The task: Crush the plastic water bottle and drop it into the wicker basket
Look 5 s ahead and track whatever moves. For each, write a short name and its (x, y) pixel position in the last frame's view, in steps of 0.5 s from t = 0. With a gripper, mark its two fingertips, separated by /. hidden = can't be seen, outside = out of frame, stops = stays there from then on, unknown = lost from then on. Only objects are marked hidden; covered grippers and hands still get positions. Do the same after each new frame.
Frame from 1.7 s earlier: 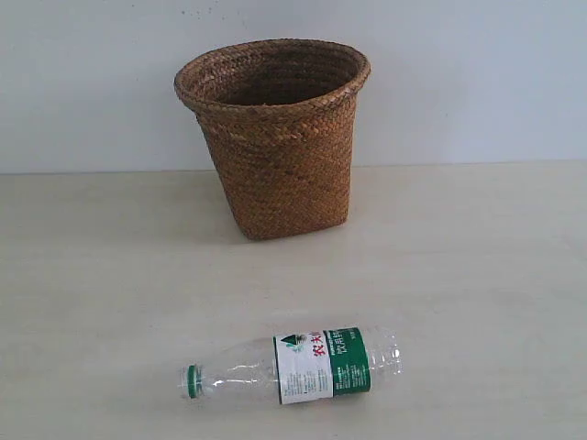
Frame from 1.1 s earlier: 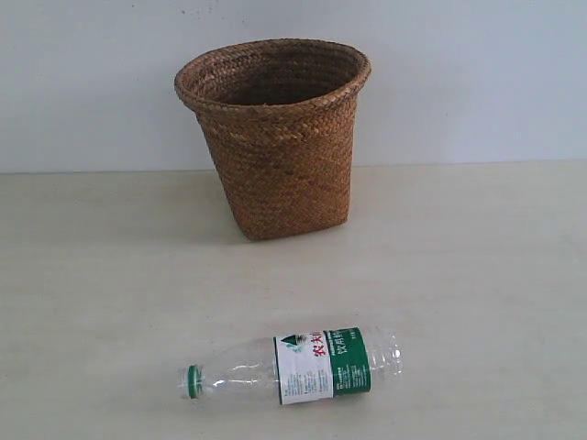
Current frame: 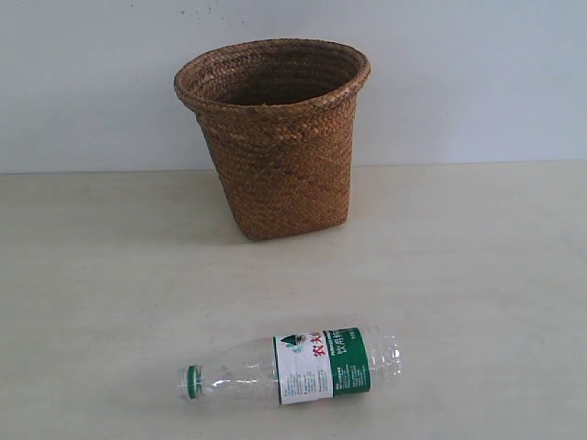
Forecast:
robot's left gripper: outside (71, 236)/(74, 239) (159, 315)/(160, 325) (199, 352)/(187, 418) (203, 350)/(200, 410) (205, 364)/(203, 396) (204, 367)/(204, 398) (203, 367)/(205, 398) (202, 368)/(204, 398) stops
robot's right gripper: outside (505, 172)/(505, 172) (394, 253)/(394, 253) (374, 286)/(374, 286) (371, 283)/(371, 283) (366, 280)/(366, 280) (332, 292)/(332, 292) (289, 347)/(289, 347) (284, 356)/(284, 356) (285, 377)/(285, 377) (289, 384)/(289, 384)

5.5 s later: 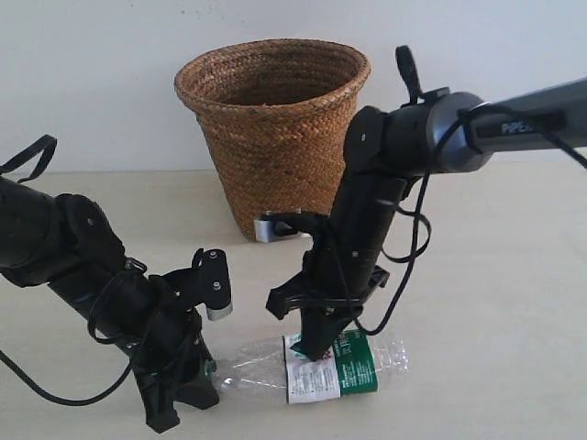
clear plastic water bottle: (305, 368) (305, 368) (304, 370) (302, 364) (300, 350) hidden hidden hidden hidden hidden hidden
robot's left gripper: (206, 377)/(208, 407) (206, 377)/(208, 407) (206, 377)/(208, 407) (206, 375)/(208, 405) (224, 315)/(223, 346) (201, 11)/(244, 60) (201, 54)/(210, 66) (121, 135)/(124, 137) (24, 131)/(28, 132) outside outside
robot's right gripper: (308, 360)/(308, 360) (331, 323)/(331, 323) (351, 359)/(351, 359) (358, 365)/(358, 365) (491, 202)/(491, 202) (511, 230)/(511, 230) (501, 218)/(501, 218) outside outside outside outside

